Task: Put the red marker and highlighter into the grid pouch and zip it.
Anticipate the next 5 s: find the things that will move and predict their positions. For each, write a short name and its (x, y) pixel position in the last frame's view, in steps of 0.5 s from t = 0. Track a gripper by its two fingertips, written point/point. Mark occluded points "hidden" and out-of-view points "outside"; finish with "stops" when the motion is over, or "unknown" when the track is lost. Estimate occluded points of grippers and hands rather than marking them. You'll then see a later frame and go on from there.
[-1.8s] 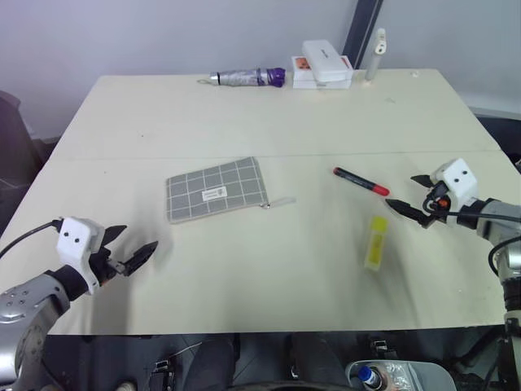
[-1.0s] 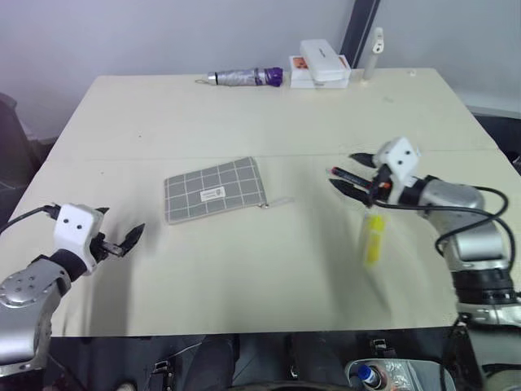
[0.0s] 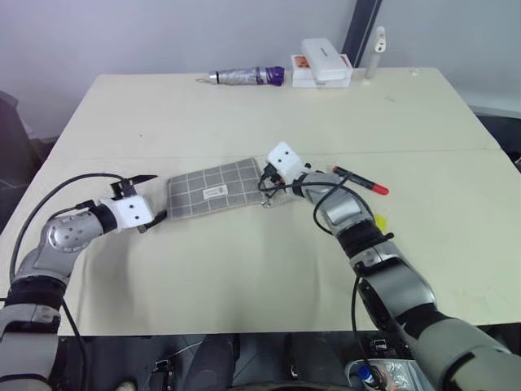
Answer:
grey grid zipper pouch: (216, 189) (209, 195) (204, 198) (220, 183) (241, 171) (248, 172) (255, 177) (265, 182) (268, 179) (263, 173) (261, 173)
left gripper: (158, 176)/(169, 211) (177, 194)/(177, 218) (193, 210)/(186, 221) (200, 199)/(201, 202) (214, 190)/(219, 193) (222, 192)/(227, 195) (230, 195)/(234, 198) (242, 197)/(243, 202) (246, 195)/(246, 199) (240, 190)/(241, 195) (237, 190)/(239, 195)
right gripper: (265, 194)/(265, 175) (261, 196)/(260, 178) (259, 198)/(256, 181) (276, 178)/(288, 155) (285, 169)/(304, 144) (286, 167)/(296, 156) (274, 181)/(279, 178) (251, 210)/(255, 206) (241, 223)/(244, 215) (281, 208)/(293, 185) (333, 191)/(352, 168)

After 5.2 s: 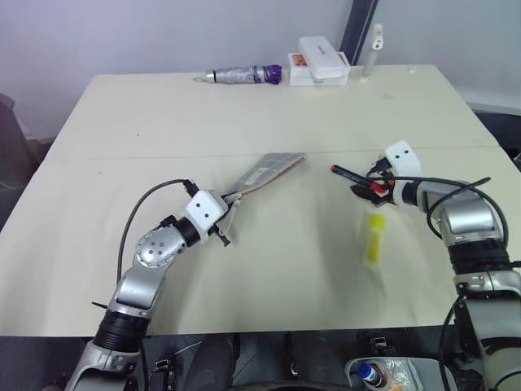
grey grid zipper pouch: (262, 173) (262, 171) (265, 169) (267, 170) (271, 188) (274, 185) (278, 182) (282, 179) (291, 179) (292, 182) (294, 185)
red and black marker: (360, 181) (355, 171) (332, 166) (327, 171) (303, 198) hidden hidden hidden hidden hidden hidden
yellow highlighter: (374, 241) (374, 241) (374, 241) (374, 241) (374, 241) (374, 241) (374, 241) (374, 241) (374, 241) (363, 224) (351, 207)
left gripper: (238, 191)/(239, 195) (235, 189)/(237, 193) (239, 186)/(240, 190) (239, 189)/(242, 193) (250, 204)/(248, 208) (253, 200)/(252, 204) (256, 197)/(255, 201) (262, 195)/(261, 199) (269, 195)/(269, 199) (270, 198)/(269, 202) (271, 201)/(269, 205)
right gripper: (350, 187)/(370, 169) (355, 177)/(361, 171) (334, 173)/(339, 165) (329, 175)/(333, 169) (301, 199)/(303, 193) (318, 195)/(325, 178) (335, 191)/(348, 162) (355, 217)/(372, 193) (360, 242)/(376, 222) (354, 228)/(366, 212) (348, 215)/(355, 202)

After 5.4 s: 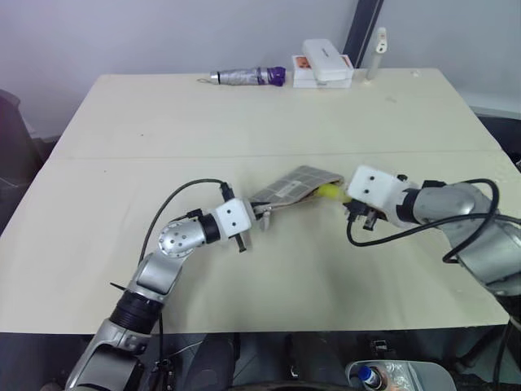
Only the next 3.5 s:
grey grid zipper pouch: (295, 187) (299, 196) (315, 175) (320, 162) (313, 161) (302, 174) (291, 192) (286, 198)
yellow highlighter: (341, 194) (315, 205) hidden hidden hidden hidden hidden hidden
left gripper: (271, 203)/(269, 207) (276, 210)/(273, 213) (285, 189)/(288, 191) (289, 175)/(294, 178) (282, 176)/(287, 179) (268, 185)/(273, 188) (250, 192)/(260, 208) (231, 195)/(247, 218)
right gripper: (343, 204)/(347, 195) (315, 210)/(320, 193) (306, 209)/(321, 181) (295, 202)/(317, 179) (301, 186)/(314, 178) (346, 166)/(350, 162) (361, 172)/(380, 156) (361, 181)/(389, 160)

